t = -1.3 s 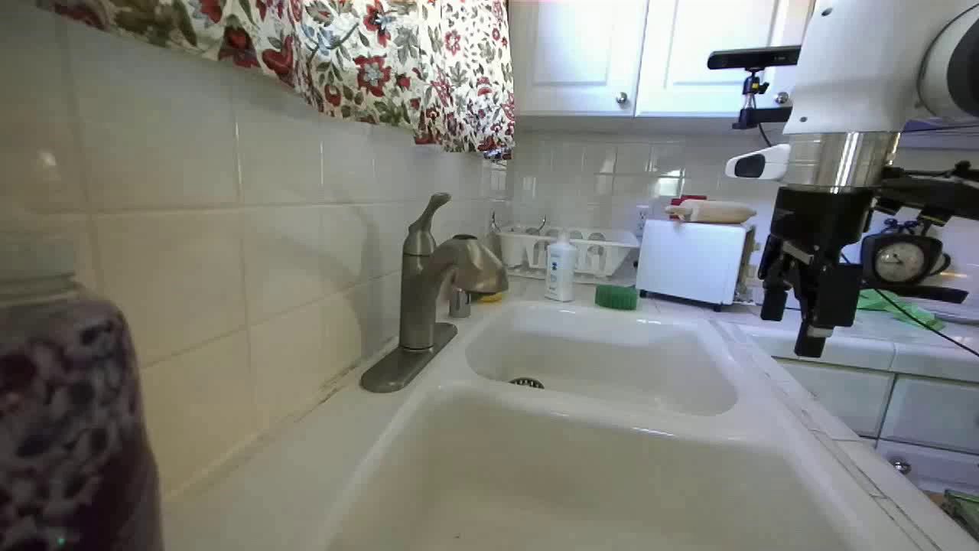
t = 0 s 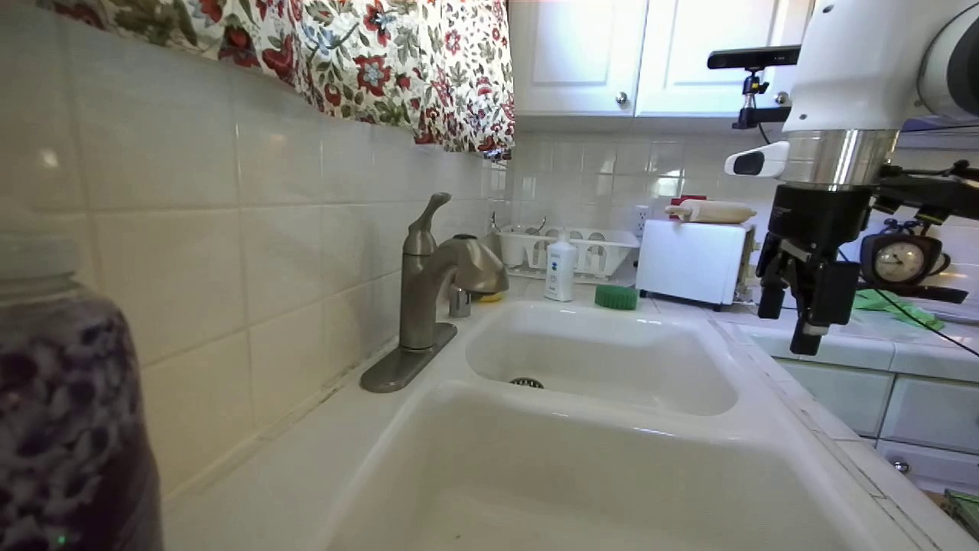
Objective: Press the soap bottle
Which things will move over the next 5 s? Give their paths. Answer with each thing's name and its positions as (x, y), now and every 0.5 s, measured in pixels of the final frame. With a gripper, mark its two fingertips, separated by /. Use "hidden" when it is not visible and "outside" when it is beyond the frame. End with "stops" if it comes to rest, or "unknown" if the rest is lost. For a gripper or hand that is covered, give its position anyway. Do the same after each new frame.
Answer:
gripper: (769, 319)/(800, 352) (732, 276)/(741, 299) (700, 232)/(686, 245) (641, 211)/(614, 218) (607, 195)/(575, 199) (602, 193)/(570, 197) (607, 198)/(578, 203) (592, 203)/(579, 205) (576, 203)/(576, 203) (569, 209)/(569, 209) (566, 211)/(565, 211)

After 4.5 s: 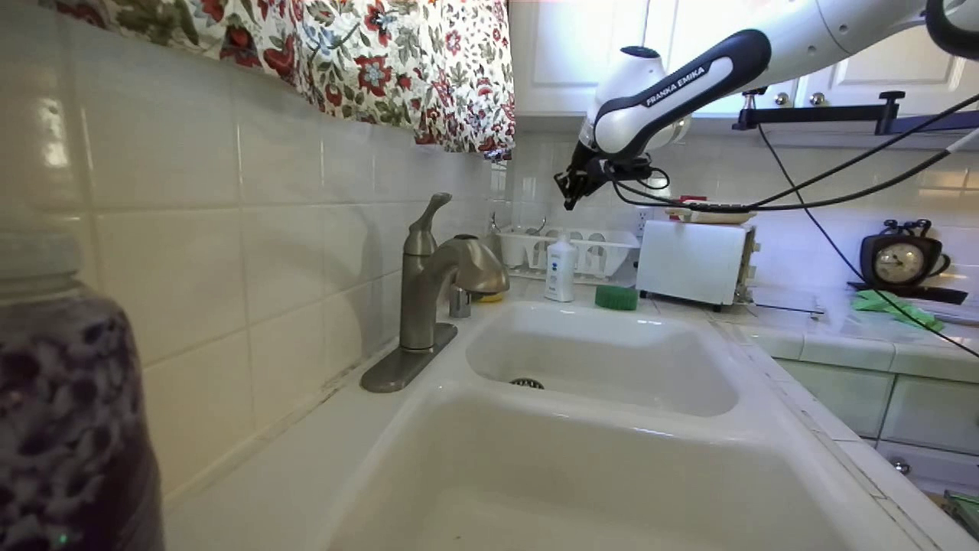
gripper: (569, 208)/(569, 208) (566, 211)/(566, 211) (562, 216)/(562, 216) (561, 216)/(561, 216) (561, 217)/(561, 217) (562, 221)/(562, 221) (563, 219)/(562, 219) (572, 210)/(572, 210) (594, 187)/(577, 189) (620, 171)/(588, 171) (636, 169)/(606, 167)

